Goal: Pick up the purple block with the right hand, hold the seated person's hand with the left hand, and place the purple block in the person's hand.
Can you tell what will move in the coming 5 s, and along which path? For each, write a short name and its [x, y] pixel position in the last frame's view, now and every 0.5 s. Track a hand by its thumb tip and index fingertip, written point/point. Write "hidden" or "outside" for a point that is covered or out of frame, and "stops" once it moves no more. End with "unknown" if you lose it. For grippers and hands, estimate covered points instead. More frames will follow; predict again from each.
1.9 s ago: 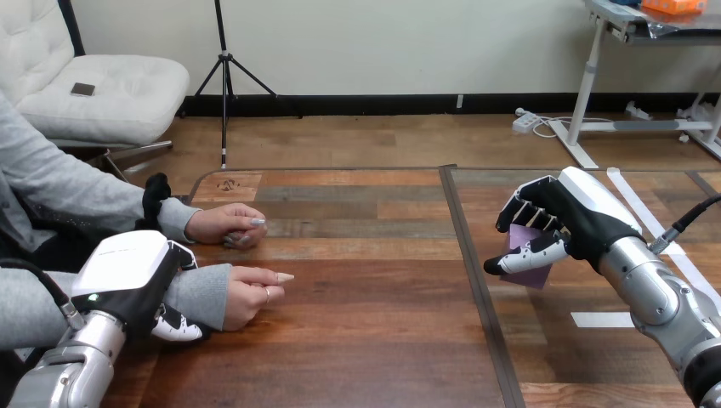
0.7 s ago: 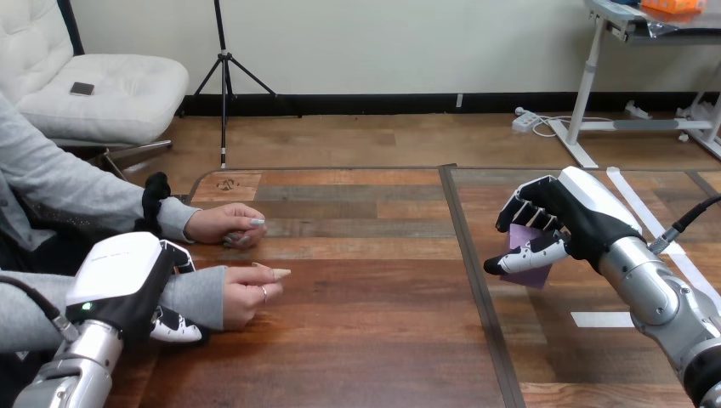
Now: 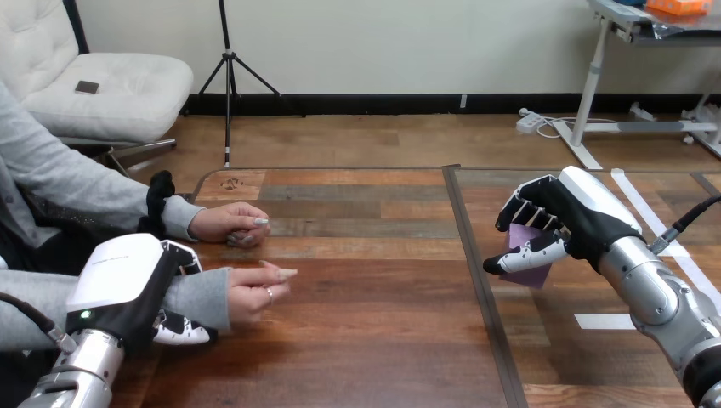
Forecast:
purple block: [528, 256] [524, 256] [523, 256] [519, 256] [507, 258] [491, 259] [472, 255] [451, 246] [425, 243] [403, 242] [390, 245]
left robot hand: [216, 336]/[201, 274] [225, 328]/[210, 265] [240, 315]/[223, 252] [255, 304]/[235, 240] [266, 299]/[245, 236] [273, 298]/[252, 236] [278, 296]/[258, 234] [283, 294]/[263, 232] [288, 292]/[269, 230] [293, 291]/[274, 230] [296, 288]/[277, 228]
right robot hand: [484, 266]/[499, 228] [480, 266]/[495, 229] [478, 266]/[494, 229] [475, 267]/[491, 229] [463, 267]/[478, 229] [448, 268]/[463, 231] [430, 266]/[445, 227] [410, 259]/[424, 219] [385, 257]/[399, 216] [364, 258]/[377, 216] [351, 261]/[362, 218]
human hand on the right: [295, 272]/[287, 290] [304, 263]/[309, 287] [317, 240]/[345, 295] [330, 221]/[371, 295] [340, 217]/[382, 292] [348, 218]/[390, 292] [353, 218]/[394, 290] [358, 218]/[397, 286] [365, 217]/[402, 289] [367, 211]/[404, 294] [370, 211]/[402, 303]

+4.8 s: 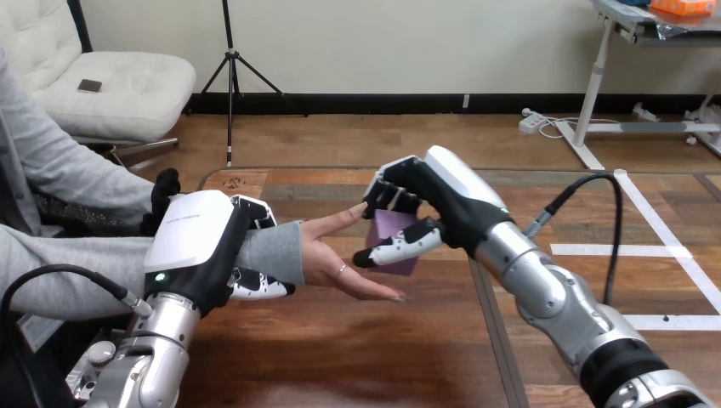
purple block: [393, 242] [385, 248] [381, 251] [379, 252] [378, 252] [378, 254] [379, 255] [381, 245] [388, 233] [394, 237] [389, 257]
left robot hand: [295, 289]/[276, 228] [298, 288]/[278, 228] [299, 289]/[279, 228] [298, 290]/[279, 228] [298, 290]/[279, 229] [298, 291]/[280, 230] [302, 290]/[286, 226] [309, 286]/[294, 215] [316, 279]/[300, 206] [319, 282]/[303, 207] [314, 301]/[303, 223]
right robot hand: [354, 259]/[366, 216] [346, 264]/[355, 221] [341, 267]/[349, 223] [340, 268]/[348, 223] [339, 269]/[347, 224] [339, 271]/[347, 225] [340, 273]/[341, 223] [342, 266]/[340, 211] [349, 253]/[356, 200] [364, 244]/[367, 202] [385, 243]/[380, 206]
human hand on the right: [367, 206]/[404, 298] [374, 219]/[399, 311] [376, 225]/[396, 318] [375, 226]/[394, 320] [374, 228]/[393, 321] [374, 231]/[392, 324] [375, 234]/[389, 328] [376, 224]/[386, 320] [382, 210]/[390, 303] [387, 209]/[397, 292] [381, 227]/[407, 307]

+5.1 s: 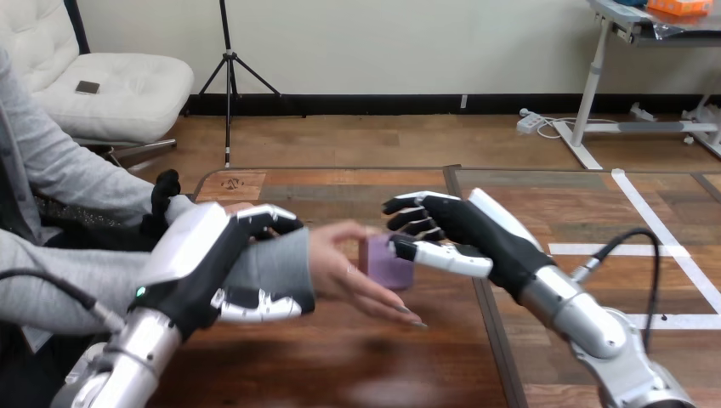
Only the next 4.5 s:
purple block: [388, 261] [360, 289] [334, 282] [310, 273] [301, 267] [293, 259] [291, 261] [285, 261] [278, 263] [271, 265]
left robot hand: [313, 305]/[303, 227] [312, 351]/[295, 267] [306, 349]/[283, 271] [297, 340]/[269, 267] [297, 333]/[268, 261] [291, 330]/[261, 257] [273, 301]/[254, 239] [249, 292]/[244, 234] [246, 286]/[243, 229] [244, 281]/[241, 224]
right robot hand: [390, 243]/[383, 206] [424, 231]/[410, 196] [455, 215]/[427, 188] [480, 207]/[442, 185] [492, 224]/[451, 202] [504, 239]/[462, 222] [510, 251]/[463, 234] [518, 265]/[461, 251] [522, 264]/[464, 248] [525, 263]/[468, 244]
human hand on the right: [380, 231]/[409, 311] [356, 273]/[393, 327] [334, 285]/[367, 309] [317, 289]/[346, 291] [308, 279]/[337, 282] [301, 267]/[329, 273] [299, 271]/[327, 275] [293, 269]/[320, 275] [285, 271]/[311, 274] [278, 273]/[301, 273]

